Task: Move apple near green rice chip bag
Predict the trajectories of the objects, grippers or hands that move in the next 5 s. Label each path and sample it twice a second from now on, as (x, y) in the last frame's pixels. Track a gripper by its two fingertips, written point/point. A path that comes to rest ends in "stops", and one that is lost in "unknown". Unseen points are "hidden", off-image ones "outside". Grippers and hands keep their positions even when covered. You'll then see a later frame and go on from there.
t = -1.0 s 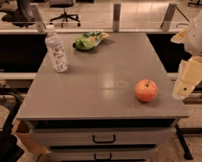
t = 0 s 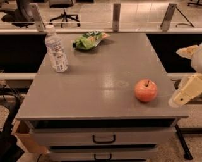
red apple: (146, 91) (146, 91) (146, 91) (146, 91) (146, 91) (146, 91) (146, 91) (142, 92) (141, 91) (139, 81) (134, 59)
robot gripper: (171, 104)/(177, 52) (162, 105)/(176, 60) (153, 102)/(172, 63) (149, 101)/(168, 63) (145, 107)/(164, 69) (138, 111)/(157, 74) (132, 109)/(148, 77) (131, 100)/(141, 81) (130, 98)/(140, 81) (128, 88)/(138, 72) (123, 65)/(134, 51)

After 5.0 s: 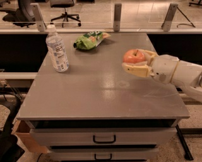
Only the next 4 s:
red apple: (134, 59) (128, 43) (116, 36) (104, 35) (100, 38) (101, 42) (103, 43) stops
robot gripper: (123, 65)/(134, 51) (117, 47)/(129, 35) (107, 39)/(117, 30) (94, 38)/(104, 30) (90, 41)/(101, 32) (92, 45)/(102, 35) (94, 47)/(104, 36) stops

